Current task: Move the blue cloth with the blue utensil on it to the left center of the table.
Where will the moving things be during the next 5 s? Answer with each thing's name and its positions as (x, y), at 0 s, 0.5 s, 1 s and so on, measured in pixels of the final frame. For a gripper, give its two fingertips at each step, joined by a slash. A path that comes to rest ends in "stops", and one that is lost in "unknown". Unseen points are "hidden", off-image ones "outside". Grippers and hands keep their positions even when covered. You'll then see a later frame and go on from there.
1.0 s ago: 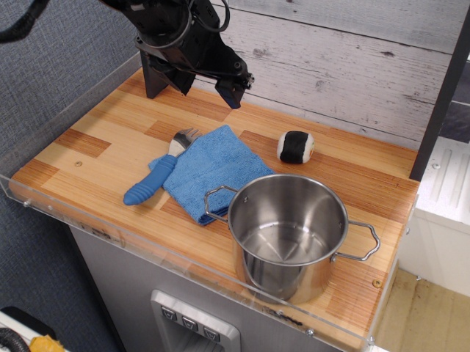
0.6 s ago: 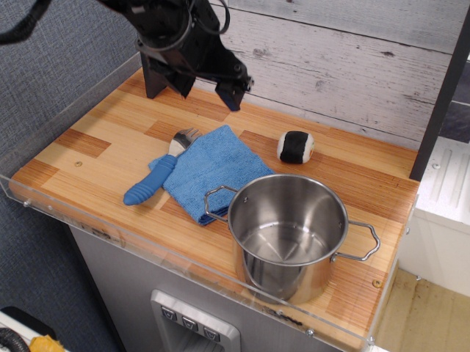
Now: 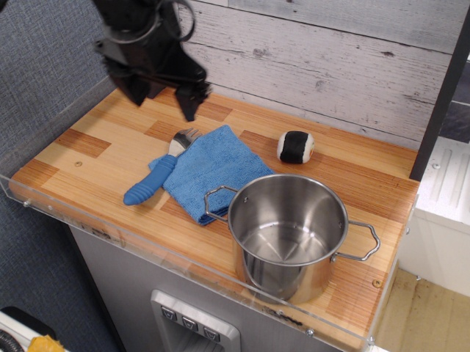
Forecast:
blue cloth: (213, 172) (213, 172) (213, 172) (213, 169) (212, 151) (179, 137) (128, 131) (122, 130) (126, 136) (142, 150) (142, 150)
fork with blue handle: (162, 168) (162, 168) (162, 168) (162, 164) (164, 144) (133, 131) (81, 128) (74, 129) (78, 131) (90, 145) (90, 145)
black robot gripper: (138, 105)/(189, 120) (134, 137)/(184, 151) (171, 166)/(220, 182) (194, 184)/(240, 193) (193, 162)/(236, 175) (160, 149)/(202, 160) (107, 143)/(149, 151) (101, 145)/(143, 152) (104, 150)/(145, 161) (120, 155)/(162, 164) (126, 114)/(169, 124)

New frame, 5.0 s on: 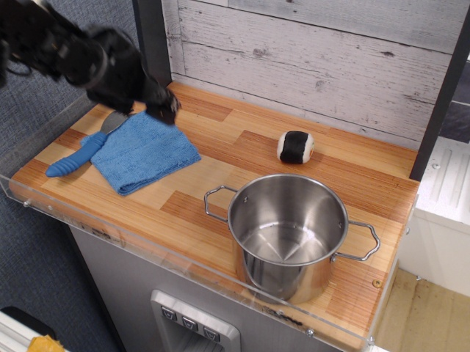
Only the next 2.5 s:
black robot gripper: (126, 114)/(169, 124) (110, 67)/(154, 74) (104, 56)/(149, 65) (101, 52)/(147, 61) stops

